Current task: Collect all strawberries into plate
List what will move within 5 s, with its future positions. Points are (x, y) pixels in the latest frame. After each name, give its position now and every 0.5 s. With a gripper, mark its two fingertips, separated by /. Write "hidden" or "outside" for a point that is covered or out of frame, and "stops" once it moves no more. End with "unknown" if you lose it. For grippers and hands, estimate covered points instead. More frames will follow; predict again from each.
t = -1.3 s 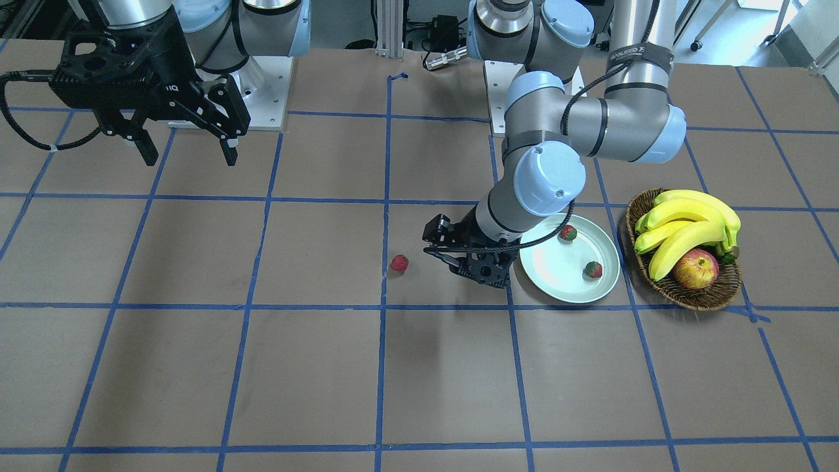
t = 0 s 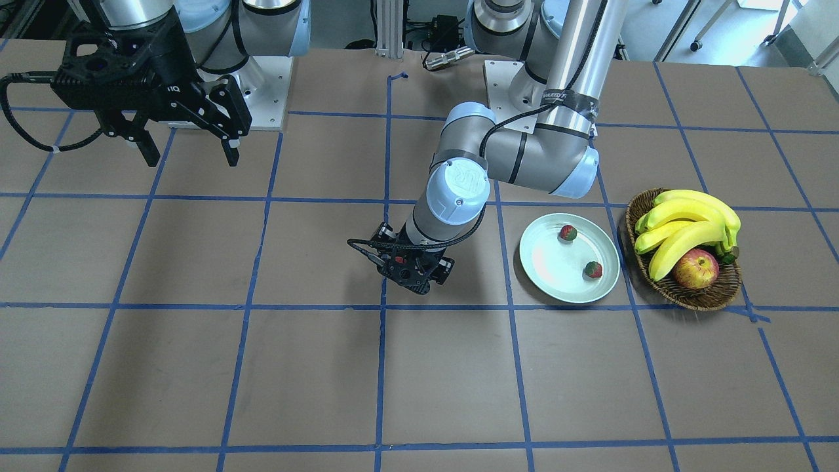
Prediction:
red strawberry: hidden hidden hidden hidden hidden (585, 282) (573, 281) (562, 281) (553, 281) stops
robot's left gripper: (419, 280)/(379, 258) (415, 275)/(380, 254) (404, 270)/(390, 262) (410, 275)/(396, 267) (500, 291)/(484, 285) (586, 285)/(571, 282) (590, 273)/(574, 271) (623, 270)/(579, 265) (679, 214)/(622, 209) (678, 159)/(615, 159) (637, 153)/(574, 153)

